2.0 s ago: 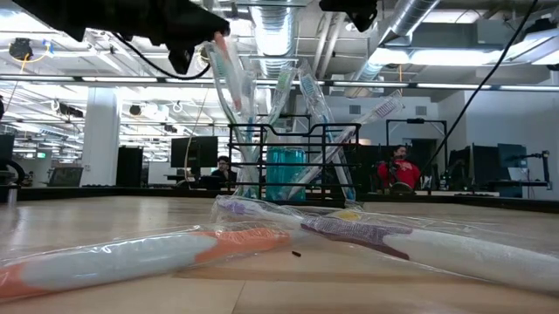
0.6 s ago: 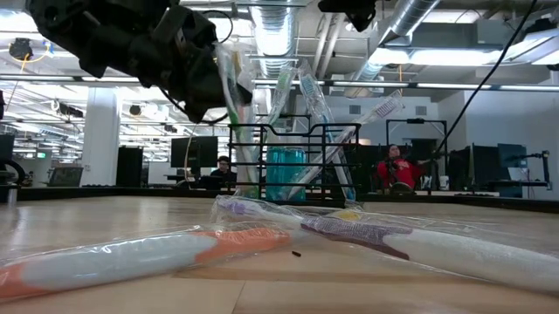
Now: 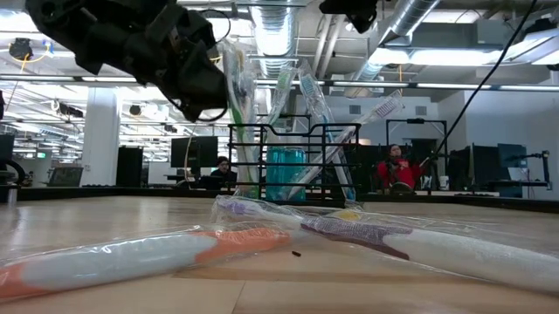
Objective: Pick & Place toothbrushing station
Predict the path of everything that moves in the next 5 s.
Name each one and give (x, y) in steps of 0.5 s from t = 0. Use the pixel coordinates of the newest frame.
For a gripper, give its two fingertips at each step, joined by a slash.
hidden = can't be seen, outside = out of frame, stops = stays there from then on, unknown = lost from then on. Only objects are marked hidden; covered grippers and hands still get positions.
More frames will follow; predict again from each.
wrapped purple and white toothbrush: (397, 242) (397, 242) (397, 242) (397, 242) (397, 242) (397, 242) (397, 242) (397, 242) (384, 239) (360, 161) (312, 55)
robot's left gripper: (246, 103)/(246, 96) (222, 97)/(221, 89) (190, 119)/(188, 109) (182, 98)/(178, 87) (185, 91)/(182, 80) (186, 90)/(183, 78) (187, 90)/(183, 78) (188, 88)/(184, 76) (188, 87)/(185, 74) (189, 86)/(186, 74) (198, 72)/(194, 61)
robot's right gripper: outside/(323, 8) outside/(330, 8) (373, 12)/(366, 27) (361, 66)/(355, 83) (352, 142)/(348, 155) (335, 164)/(334, 176) (352, 193)/(350, 203) (365, 220)/(362, 230) (369, 230)/(369, 231) (347, 137)/(347, 137) (301, 35)/(301, 35)

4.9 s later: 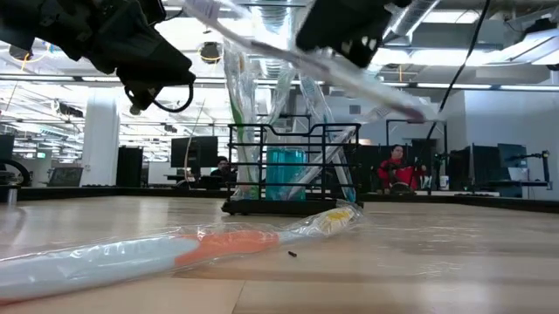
wrapped purple and white toothbrush: (316, 65) (295, 16) (270, 14) (260, 15) (248, 21) (245, 22) (238, 37) (240, 48) (249, 80) (250, 85) (251, 88)
robot's left gripper: (196, 78)/(192, 66) (212, 26)/(207, 13) outside outside outside outside outside (236, 11)/(236, 11) (247, 45)/(247, 44) (248, 46)/(248, 45) (250, 49)/(250, 48)
robot's right gripper: (307, 49)/(307, 49) outside outside outside (244, 4)/(244, 4) (258, 16)/(258, 16) (292, 12)/(292, 12) (307, 10)/(307, 10) (320, 34)/(320, 34) (345, 25)/(345, 25) (373, 4)/(373, 4)

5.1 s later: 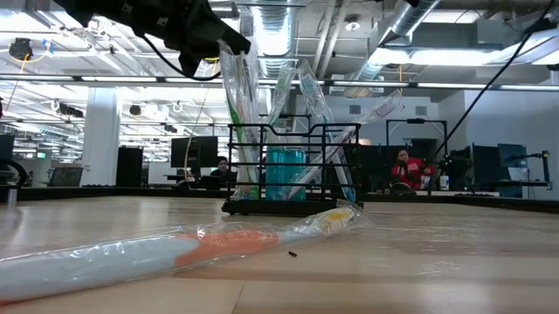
wrapped purple and white toothbrush: (251, 89) (252, 99) (260, 114) (260, 114) (258, 113) (255, 105) (252, 96) (255, 112) (255, 119) stops
robot's left gripper: (250, 49)/(250, 49) (251, 58)/(251, 57) (262, 74)/(262, 74) (261, 75)/(261, 74) (259, 79)/(260, 73) (257, 74)/(257, 70) (248, 58)/(247, 53) (250, 81)/(250, 75) (234, 77)/(234, 67) (211, 69)/(209, 58) (182, 60)/(179, 46)

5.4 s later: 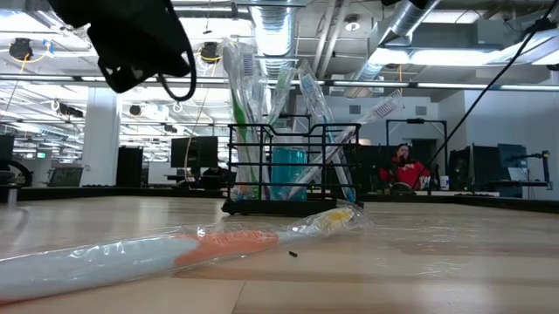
wrapped orange toothbrush with yellow bristles: (162, 254) (162, 254) (162, 254) (162, 254) (165, 254) (177, 252) (204, 249) (259, 136) (272, 22) hidden hidden
robot's left gripper: (190, 69)/(187, 50) (194, 88)/(195, 63) (198, 153)/(201, 140) (211, 170)/(219, 152) (209, 228)/(219, 210) (222, 252)/(231, 237) (230, 253)/(231, 253) (280, 125)/(280, 125) outside outside outside
robot's right gripper: (385, 3)/(385, 3) (386, 4)/(386, 4) (386, 4)/(386, 4) (387, 5)/(387, 5) (387, 5)/(387, 5) (387, 5)/(387, 5) (387, 5)/(387, 5) (386, 5)/(386, 5) (384, 2)/(384, 2) outside outside

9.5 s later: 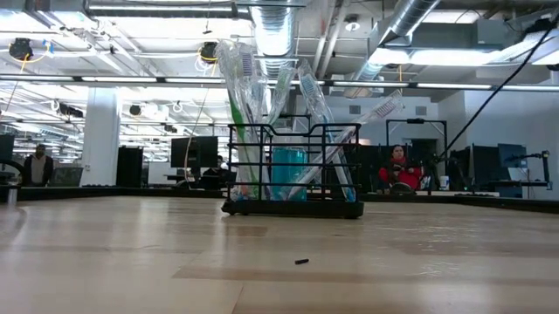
wrapped orange toothbrush with yellow bristles: hidden (333, 26) (330, 51) (327, 75) (325, 119) (328, 128) (334, 128) (342, 128) (346, 127) stops
robot's right gripper: outside outside (343, 45)/(343, 45) (322, 77)/(322, 77) (318, 100)/(318, 100) (317, 99)/(318, 101) (330, 79)/(330, 82) (365, 57)/(364, 60) (371, 75)/(369, 79) (437, 79)/(433, 85) outside

